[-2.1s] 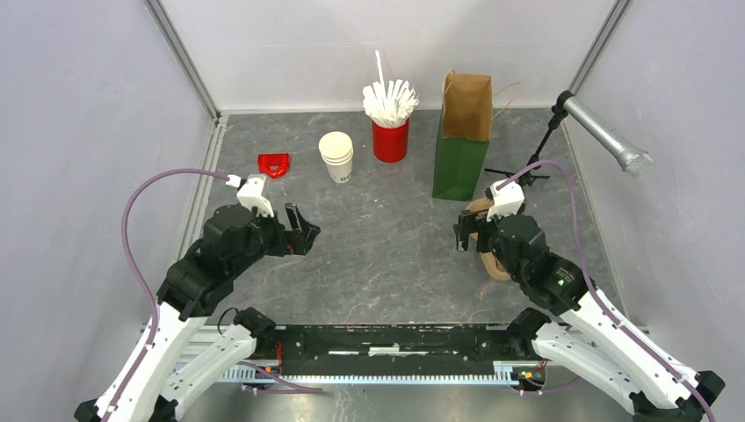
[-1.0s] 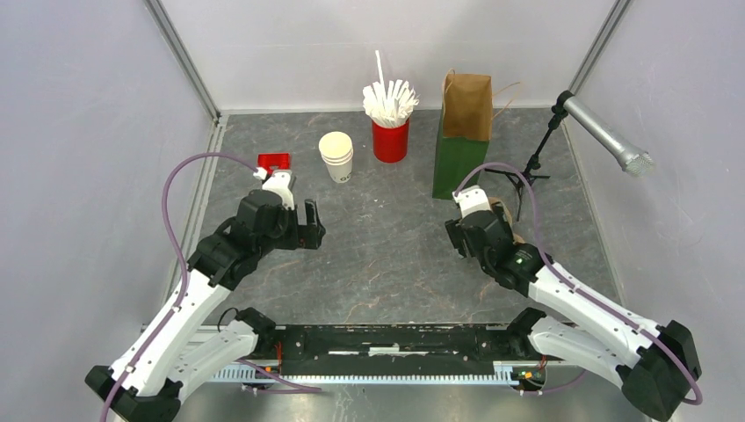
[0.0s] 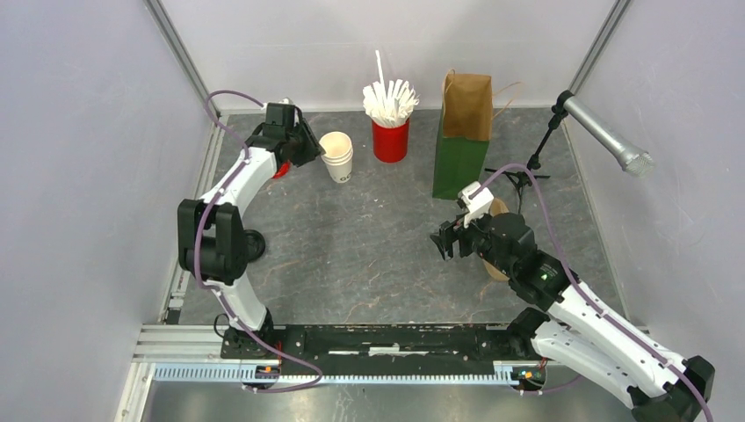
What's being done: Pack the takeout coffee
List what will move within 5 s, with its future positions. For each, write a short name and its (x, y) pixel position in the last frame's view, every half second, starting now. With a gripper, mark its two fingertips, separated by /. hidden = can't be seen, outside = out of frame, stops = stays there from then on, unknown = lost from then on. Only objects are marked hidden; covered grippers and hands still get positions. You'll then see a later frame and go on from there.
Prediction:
white paper cup: (336, 154) (336, 154) (341, 147) (339, 165) (334, 186) (334, 191) (335, 189) (337, 186) (339, 181) (338, 172) (335, 170)
stack of white paper cups: (338, 160) (338, 160) (344, 153) (341, 172) (337, 192) (336, 198) (337, 195) (340, 193) (344, 190) stops
robot's left gripper: (315, 156)/(323, 151) (319, 150)/(327, 145) (326, 143)/(326, 143) (325, 152)/(325, 152) (318, 175)/(318, 175) (317, 184)/(317, 184) (317, 182)/(317, 182) (319, 180)/(319, 180) (320, 179)/(320, 179) (321, 176)/(321, 176) (315, 155)/(315, 155)
robot's right gripper: (431, 234)/(455, 217) (431, 241)/(455, 224) (431, 242)/(455, 225) (417, 240)/(441, 225) (362, 208)/(384, 203) (345, 189)/(364, 190) (344, 186)/(361, 188) (348, 190)/(364, 193) (345, 186)/(360, 189) (346, 189)/(362, 192) (343, 183)/(360, 186)

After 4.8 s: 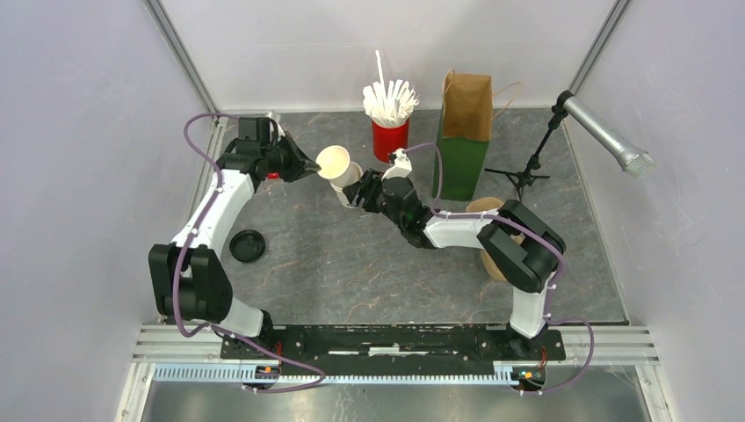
white paper cup: (338, 167) (328, 176) (319, 186) (345, 232) (369, 255) (376, 255) stops
robot's left gripper: (319, 168)/(319, 168) (305, 142)/(305, 142) (293, 164)/(293, 164) (337, 237)/(337, 237) (356, 246)/(359, 246) (316, 219)/(349, 217) (260, 226)/(276, 222) (257, 240)/(264, 238) (260, 239)/(261, 239) (262, 236)/(262, 236) (257, 223)/(257, 223)
robot's right gripper: (346, 187)/(363, 190) (341, 177)/(358, 179) (355, 181)/(379, 180) (401, 199)/(431, 187) (429, 216)/(461, 203) (435, 222)/(467, 208) (434, 230)/(464, 213) (430, 227)/(460, 209) (429, 225)/(458, 207) (426, 227)/(455, 208) (420, 229)/(448, 211)

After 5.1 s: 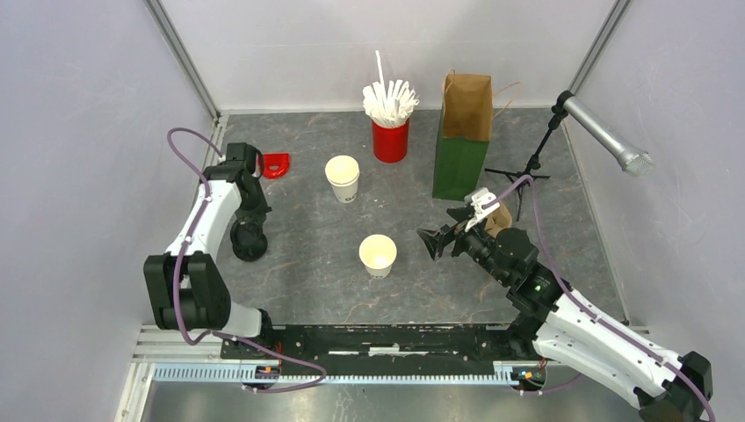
black cup lid: (248, 237) (288, 209) (357, 219) (364, 228) (364, 234) (364, 236) (370, 229) (379, 214) (374, 222) (371, 237) (372, 244)
robot's left gripper: (260, 223)/(260, 223) (291, 192)/(291, 192) (356, 214)/(356, 214) (363, 227)/(363, 227) (364, 233)/(364, 233) (364, 234)/(364, 234) (362, 236)/(363, 236) (332, 205)/(356, 204) (304, 217)/(326, 206) (325, 240)/(338, 228) (333, 243)/(343, 231)
robot's right gripper: (418, 229)/(445, 210) (405, 243)/(426, 211) (375, 257)/(390, 216) (362, 252)/(378, 214) (359, 253)/(375, 215) (358, 255)/(373, 217) (360, 255)/(373, 222) (372, 236)/(390, 207) (374, 240)/(394, 216) (377, 254)/(395, 229) (373, 262)/(390, 235)

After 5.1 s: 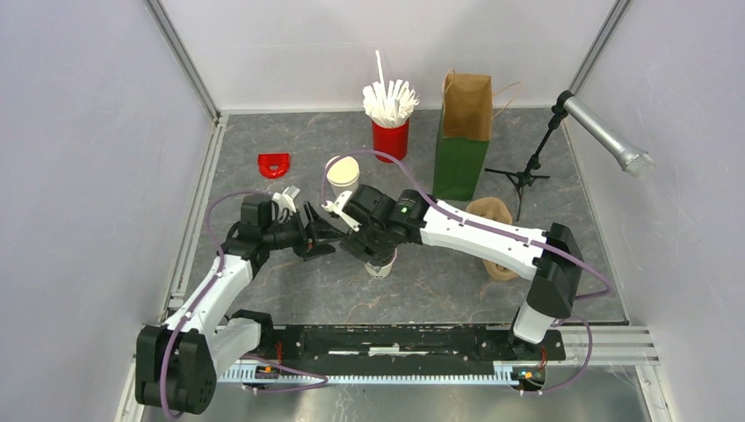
robot's left gripper: (335, 248)/(345, 236) (339, 249)/(349, 238) (344, 252)/(356, 241) (351, 248)/(364, 238) (357, 248)/(370, 242) (359, 250)/(372, 245) (356, 252)/(371, 247) (354, 251)/(370, 247) (357, 253)/(371, 248) stops
robot's right gripper: (372, 262)/(389, 234) (373, 263)/(390, 236) (377, 265)/(393, 239) (379, 245)/(400, 223) (384, 238)/(409, 226) (382, 239)/(405, 230) (388, 243)/(402, 237) (389, 247)/(403, 241) (389, 248)/(402, 241) (389, 249)/(404, 240) (379, 273)/(390, 237)

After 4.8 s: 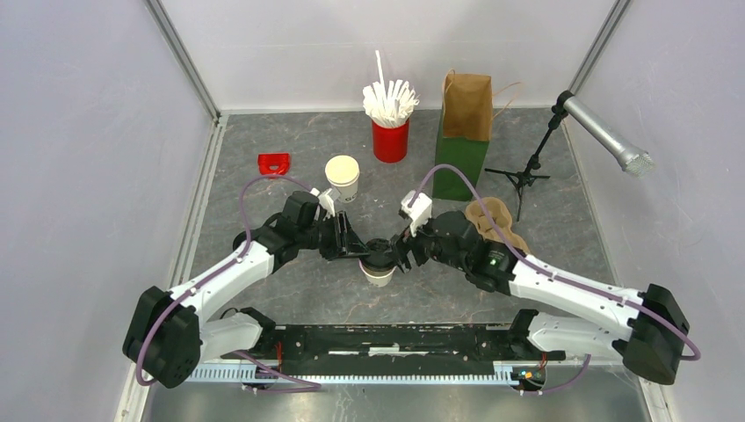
robot's right gripper: (385, 253)/(404, 231) (384, 288)/(383, 251) (380, 282)/(377, 254) (379, 282)/(377, 257) (379, 278)/(377, 265) (382, 277)/(382, 262) (381, 281)/(383, 259) (390, 246)/(412, 234) (392, 251)/(415, 243) stops

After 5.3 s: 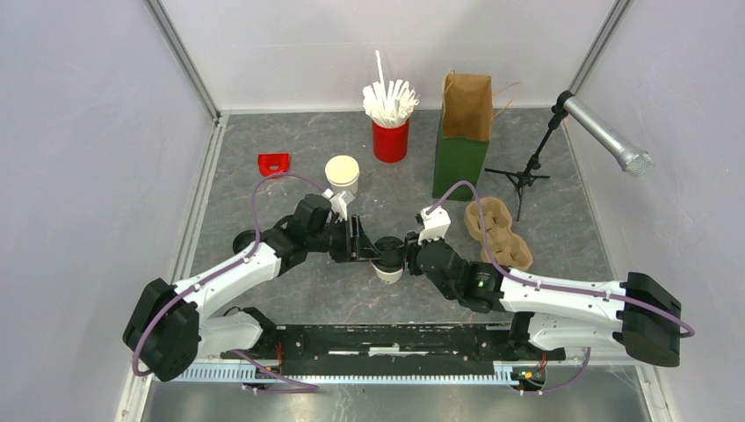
robot's right gripper: (399, 247)/(411, 244) (396, 251)/(410, 246) (388, 259)/(408, 237) (383, 286)/(385, 255) (381, 283)/(382, 261) (381, 280)/(382, 266) (382, 280)/(384, 267) (384, 281)/(386, 267) (382, 285)/(390, 258) (406, 242)/(421, 234) (404, 255)/(413, 251)

